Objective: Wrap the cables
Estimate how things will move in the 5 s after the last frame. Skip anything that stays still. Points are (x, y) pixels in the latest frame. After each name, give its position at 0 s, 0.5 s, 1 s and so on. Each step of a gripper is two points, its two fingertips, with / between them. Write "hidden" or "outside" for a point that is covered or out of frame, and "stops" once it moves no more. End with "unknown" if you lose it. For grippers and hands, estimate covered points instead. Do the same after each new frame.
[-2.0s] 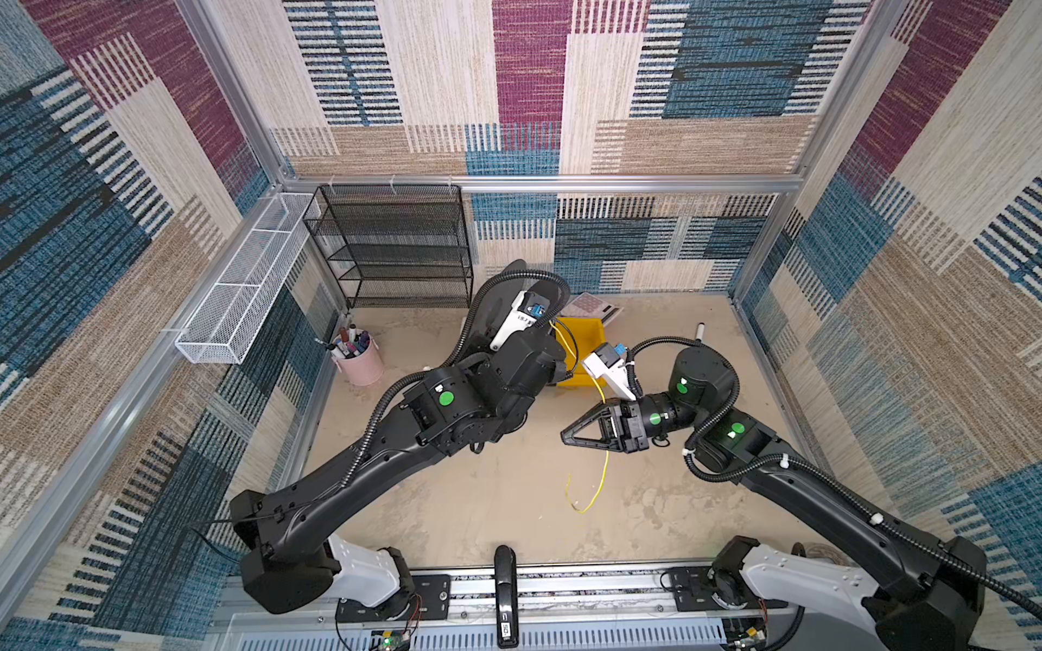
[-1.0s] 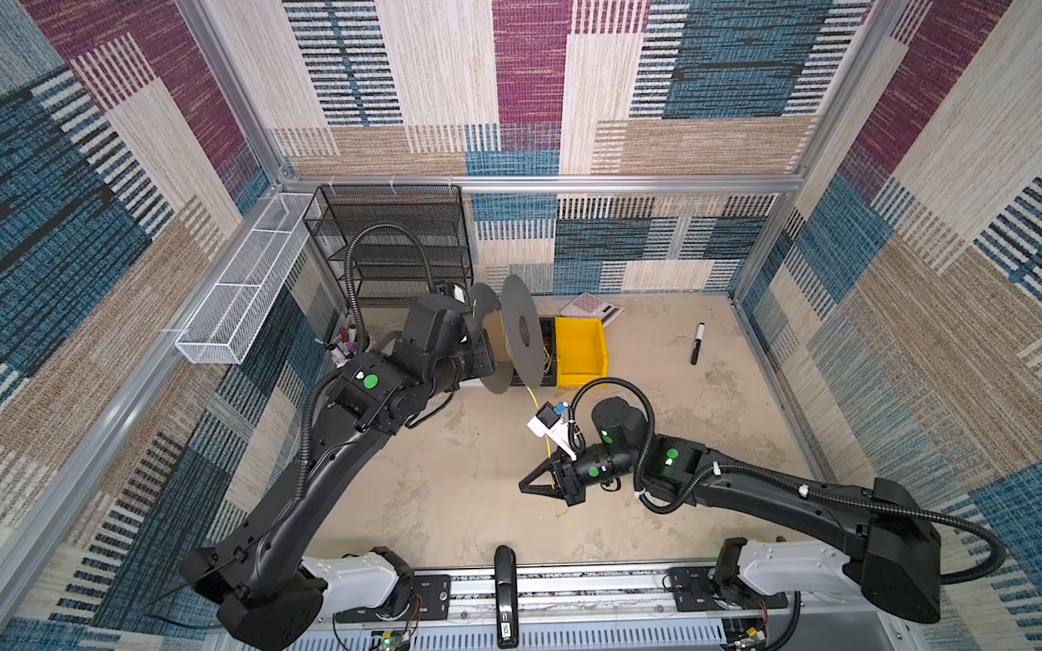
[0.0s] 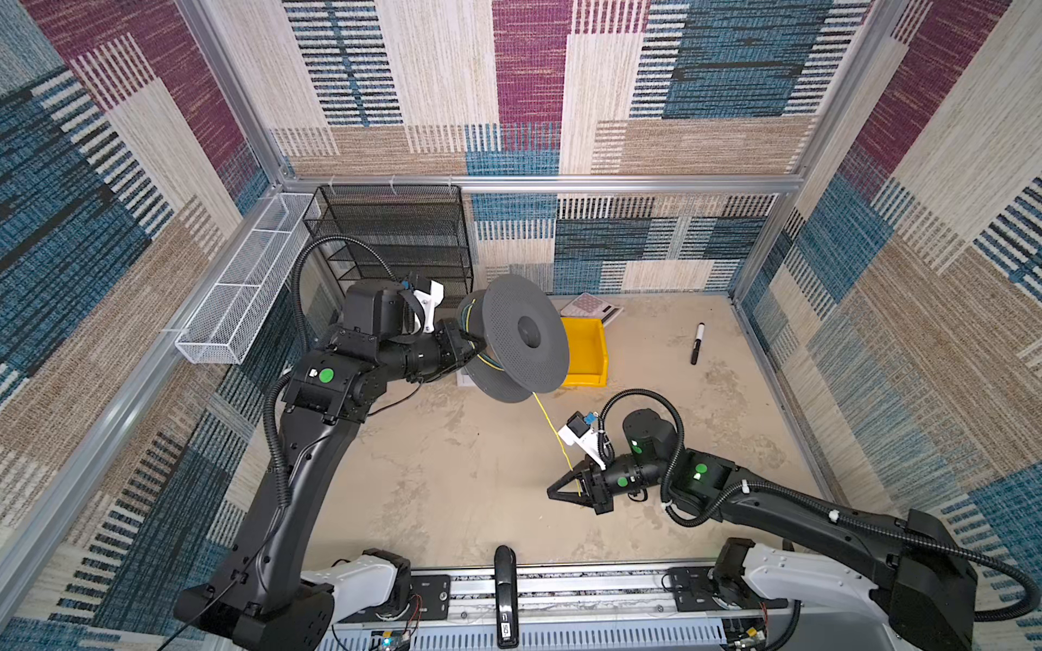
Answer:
gray cable spool: (513, 337) (515, 332) (519, 378) (524, 402) (544, 366) (538, 338) (536, 335) (537, 332) (537, 331) (551, 331) (573, 329)
yellow cable: (531, 387) (529, 368) (541, 383) (560, 396) (579, 377) (575, 353) (577, 348) (579, 346) (578, 346) (576, 352) (572, 361)
robot's left gripper: (481, 343)/(483, 342) (480, 339)/(481, 338) (500, 414)/(502, 415) (497, 407)/(499, 409) (508, 363)/(510, 366) (507, 345)/(510, 346) (506, 344)/(509, 346) (505, 345)/(508, 347) (505, 347)/(507, 349) (504, 345)/(506, 347) (533, 335)/(536, 336)
robot's right gripper: (549, 496)/(549, 495) (575, 432)/(575, 432) (593, 392)/(593, 392) (588, 394)/(588, 395) (570, 396)/(570, 396) (565, 397)/(562, 395) (575, 401)/(573, 396) (584, 408)/(584, 399) (588, 413)/(589, 406) (588, 410)/(588, 409) (544, 405)/(544, 404)

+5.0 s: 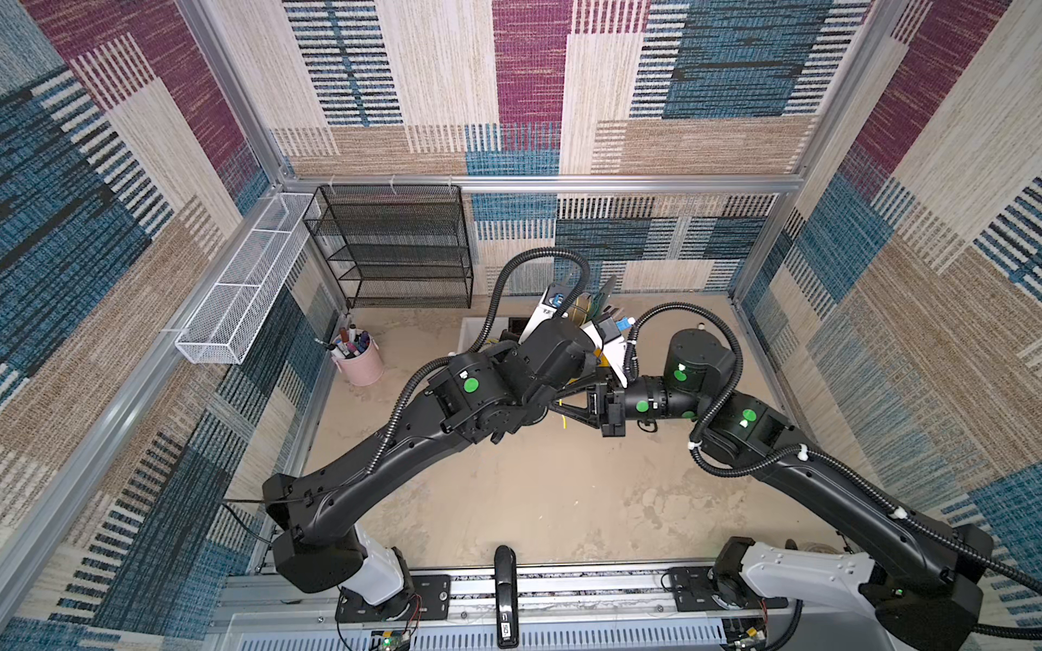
gray cable spool: (575, 329) (561, 337) (564, 334) (576, 335) (586, 333) (590, 333) (584, 337) (580, 363) (580, 425) (578, 449) (576, 446)
yellow cable: (571, 361) (566, 366) (569, 363) (569, 367) (570, 366) (566, 367) (559, 370) (557, 393) (552, 443) hidden hidden
robot's left gripper: (533, 335)/(536, 336) (540, 359)/(543, 359) (553, 360)/(555, 359) (560, 364)/(562, 363) (574, 366)/(575, 364) (575, 366)/(576, 365) (563, 371)/(564, 369) (569, 385)/(570, 383) (554, 456)/(556, 455) (552, 470)/(554, 470) (553, 465)/(554, 465)
robot's right gripper: (542, 406)/(543, 406) (559, 411)/(559, 410) (588, 386)/(589, 385) (603, 369)/(604, 368) (622, 360)/(623, 359) (625, 368)/(655, 350) (624, 413)/(643, 387) (610, 386)/(630, 370) (570, 373)/(586, 363) (599, 375)/(617, 369) (609, 373)/(631, 369)

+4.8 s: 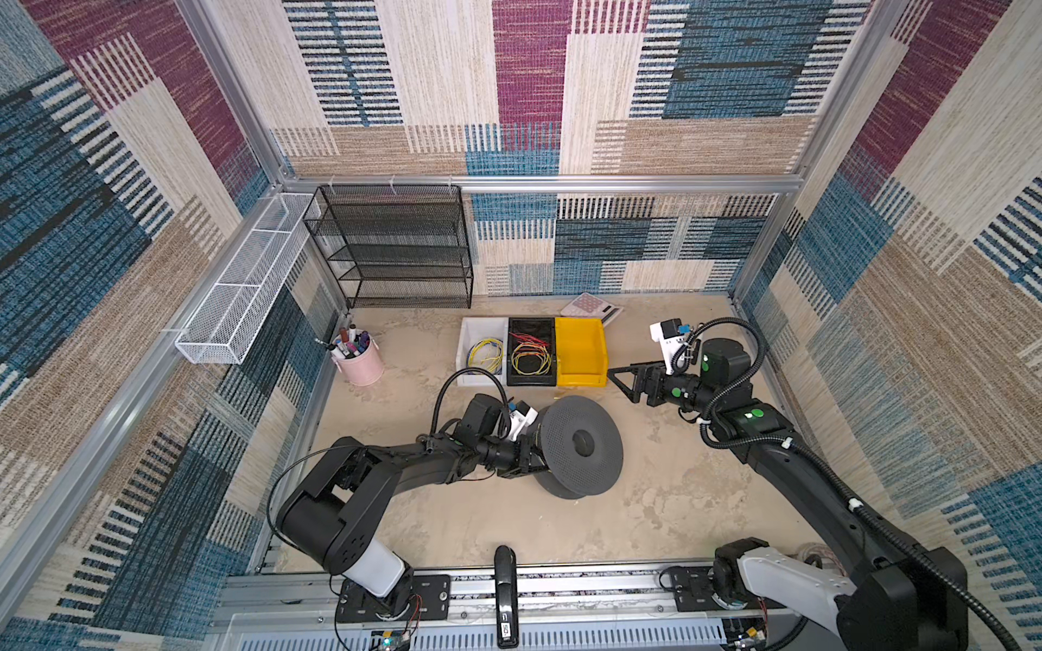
gray cable spool: (576, 448) (575, 443) (574, 441) (591, 441) (602, 443) (599, 444) (590, 446) (581, 449) stops
robot's left gripper: (553, 467)/(554, 467) (549, 463)/(550, 463) (535, 460)/(540, 459) (508, 456)/(538, 454) (476, 456)/(511, 455) (472, 441)/(501, 440) (471, 440)/(499, 439) (469, 437)/(497, 436) (404, 393)/(450, 384) (387, 421)/(429, 417) (386, 399)/(427, 394)
robot's right gripper: (609, 372)/(630, 368) (607, 370)/(630, 365) (607, 371)/(630, 364) (610, 373)/(632, 365) (613, 381)/(637, 375) (625, 418)/(652, 420) (625, 430)/(640, 433) (605, 437)/(622, 438) (640, 346)/(679, 346) (676, 383)/(719, 386) (677, 379)/(719, 379)

